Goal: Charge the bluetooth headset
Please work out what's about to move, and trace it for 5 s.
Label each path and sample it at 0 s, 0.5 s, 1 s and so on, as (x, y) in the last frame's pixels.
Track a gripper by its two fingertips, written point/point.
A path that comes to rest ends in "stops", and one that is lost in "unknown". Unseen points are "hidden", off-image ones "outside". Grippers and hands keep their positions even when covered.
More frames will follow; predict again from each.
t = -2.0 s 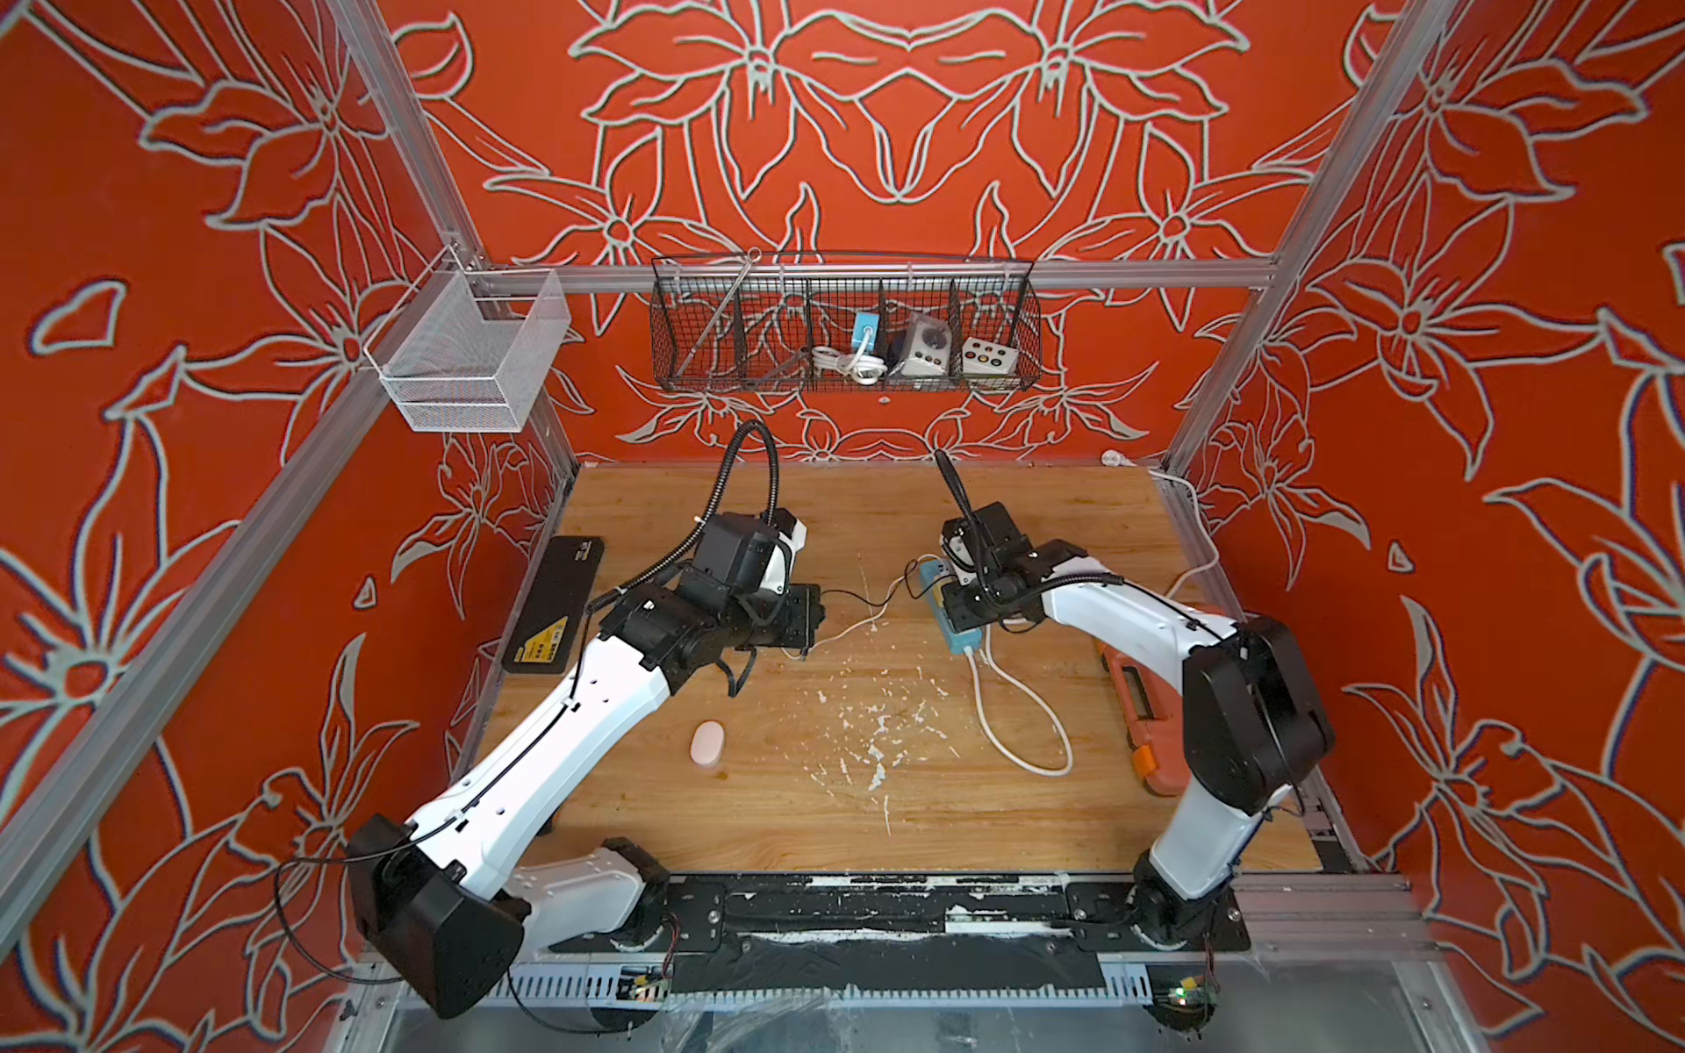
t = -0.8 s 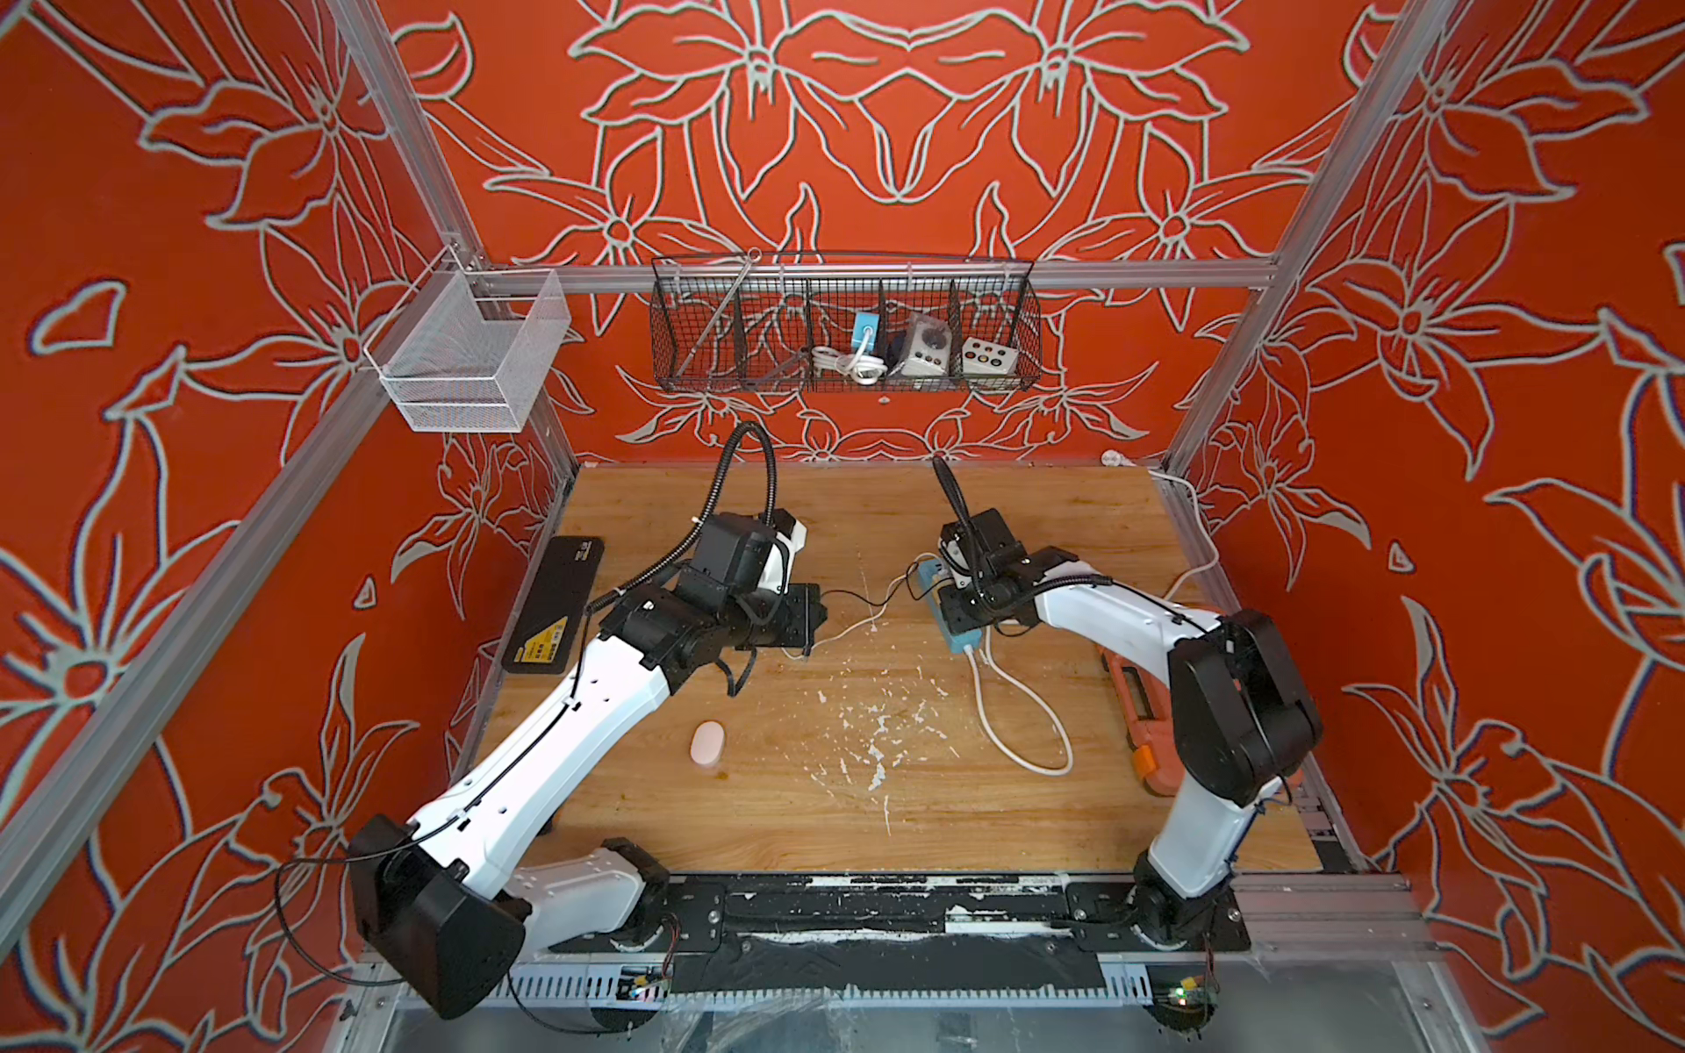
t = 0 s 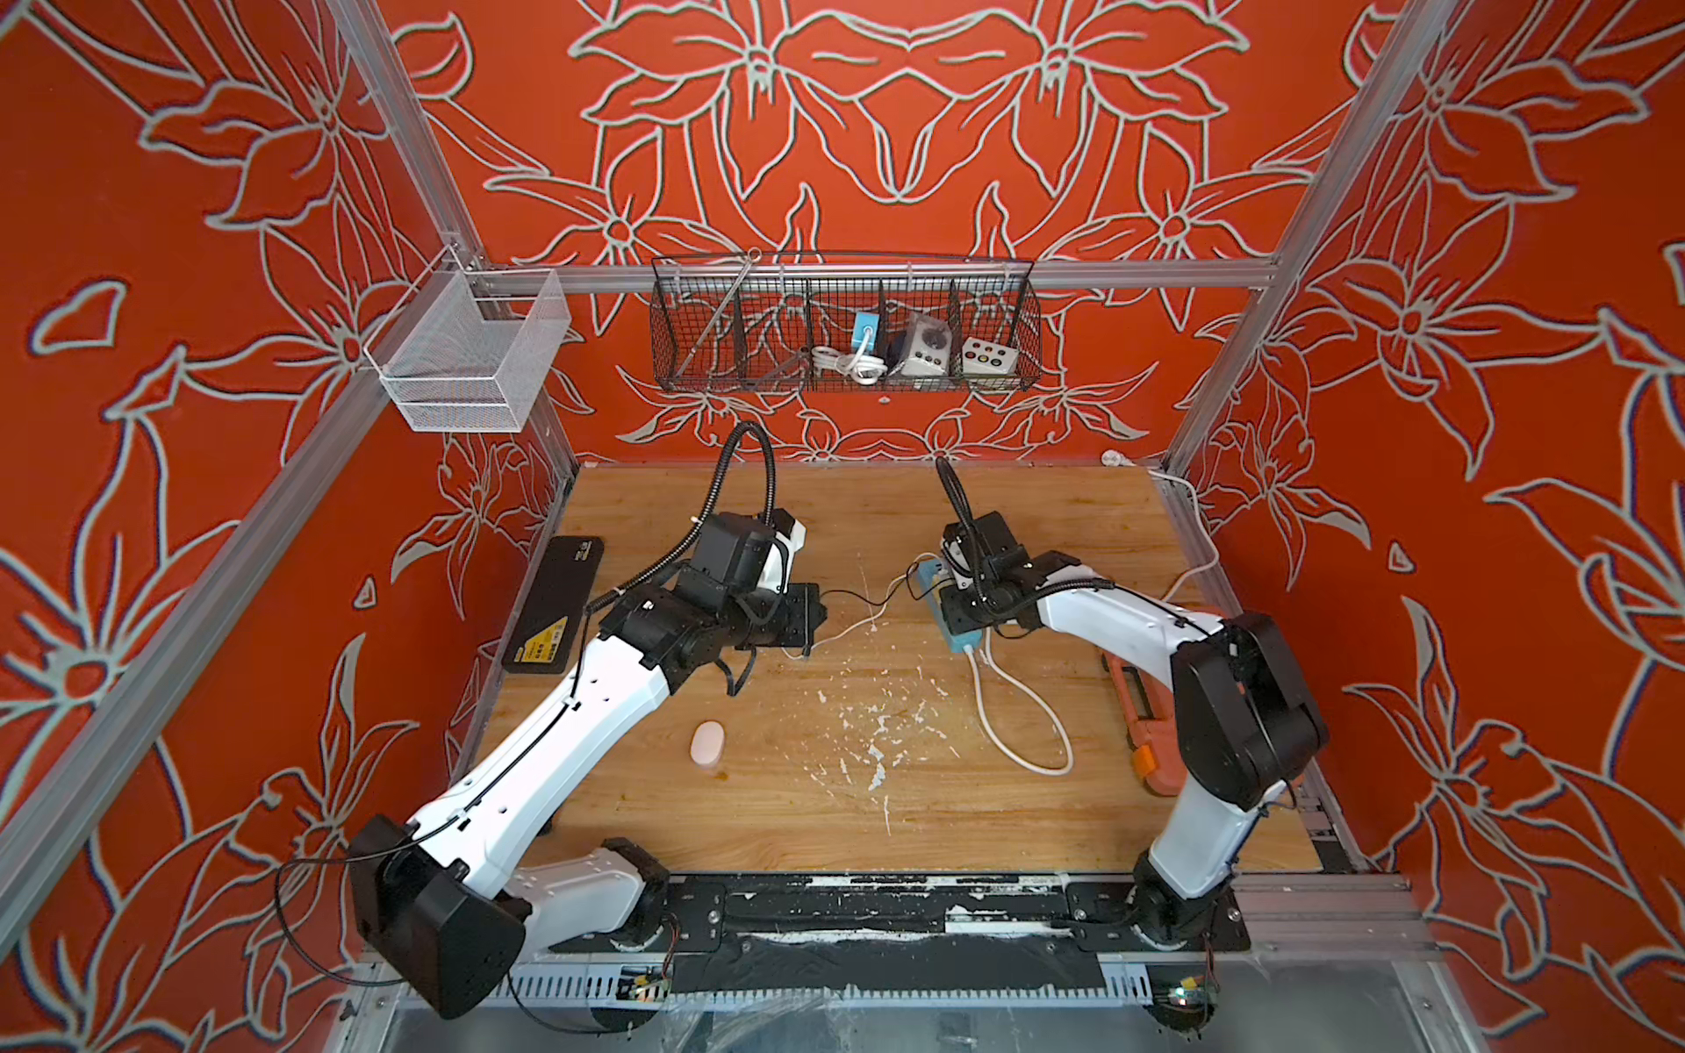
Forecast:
black charging cable: (871, 600) (874, 607) (874, 612) (880, 628) (909, 657) (927, 674) stops
robot's left gripper: (824, 613)/(824, 613) (825, 621)/(826, 621) (826, 624)/(827, 624) (835, 646)/(835, 646) (877, 690)/(878, 691) (897, 716)/(897, 717) (899, 722)/(900, 723) (893, 717)/(899, 725) (853, 687)/(871, 708) (857, 682)/(860, 686) (861, 688)/(861, 688)
robot's right gripper: (950, 613)/(966, 609) (953, 616)/(972, 611) (958, 613)/(984, 607) (990, 618)/(1014, 612) (931, 661)/(944, 644) (905, 700)/(911, 678) (899, 714)/(901, 693) (902, 709)/(902, 708) (915, 685)/(915, 684) stops

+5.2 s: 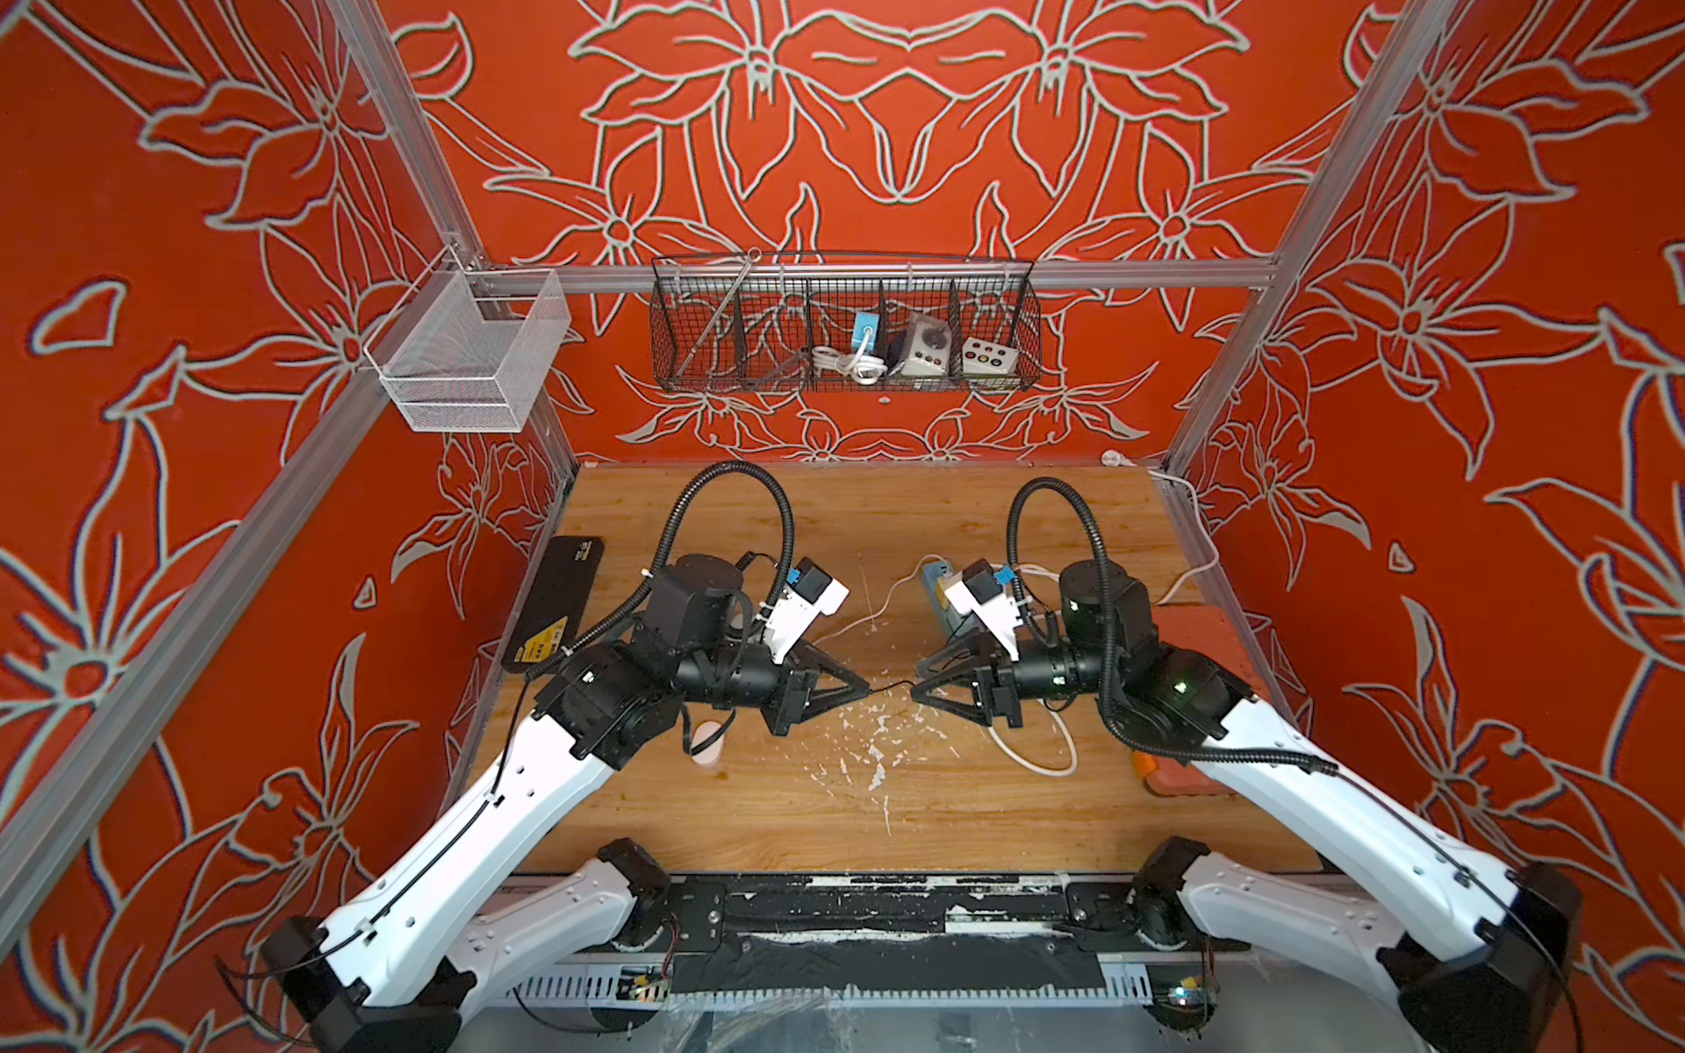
robot's left gripper: (865, 688)/(865, 689) (874, 689)/(875, 689) (874, 686)/(875, 687) (871, 682)/(872, 682) (870, 677)/(871, 677) (867, 664)/(867, 664) (867, 661)/(867, 662) (866, 660)/(866, 661) (825, 632)/(850, 647) (712, 679)/(761, 654) (687, 772)/(731, 725)
robot's right gripper: (913, 692)/(916, 671) (882, 701)/(881, 676) (877, 699)/(877, 695) (877, 695)/(877, 691) (877, 695)/(874, 676) (875, 691)/(870, 669) (867, 687)/(865, 674) (867, 678)/(866, 675) (872, 692)/(873, 689) stops

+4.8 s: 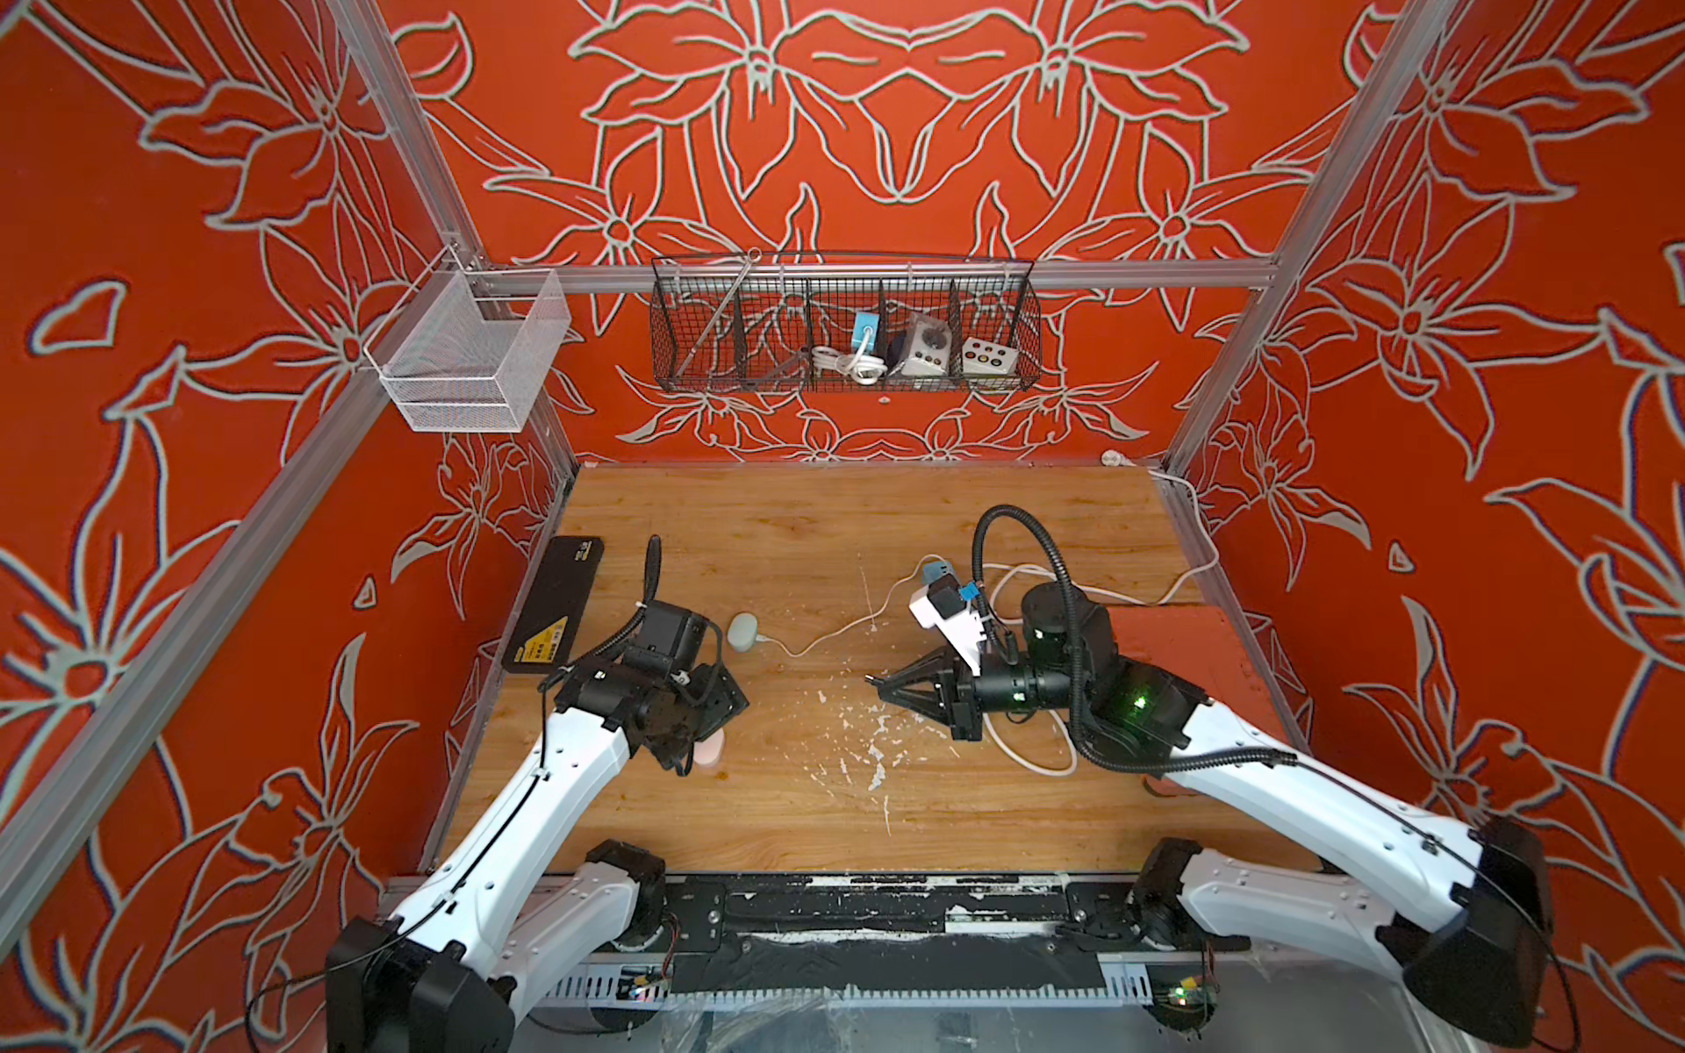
pink earbud case: (706, 742) (706, 742) (706, 742) (706, 742) (713, 737) (740, 679) (769, 648) (777, 645) stops
robot's left gripper: (693, 738)/(739, 700) (691, 778)/(724, 722) (695, 779)/(719, 720) (700, 770)/(718, 724) (709, 757)/(725, 721) (736, 692)/(752, 656) (770, 660)/(784, 625) (784, 654)/(800, 620) stops
robot's right gripper: (880, 693)/(880, 690) (877, 690)/(878, 688) (876, 688)/(877, 685) (876, 688)/(877, 685) (877, 686)/(877, 683) (878, 681)/(880, 678) (867, 680)/(869, 678) (850, 670)/(852, 668) (831, 665)/(834, 664) (817, 661)/(819, 659) (813, 658)/(815, 657)

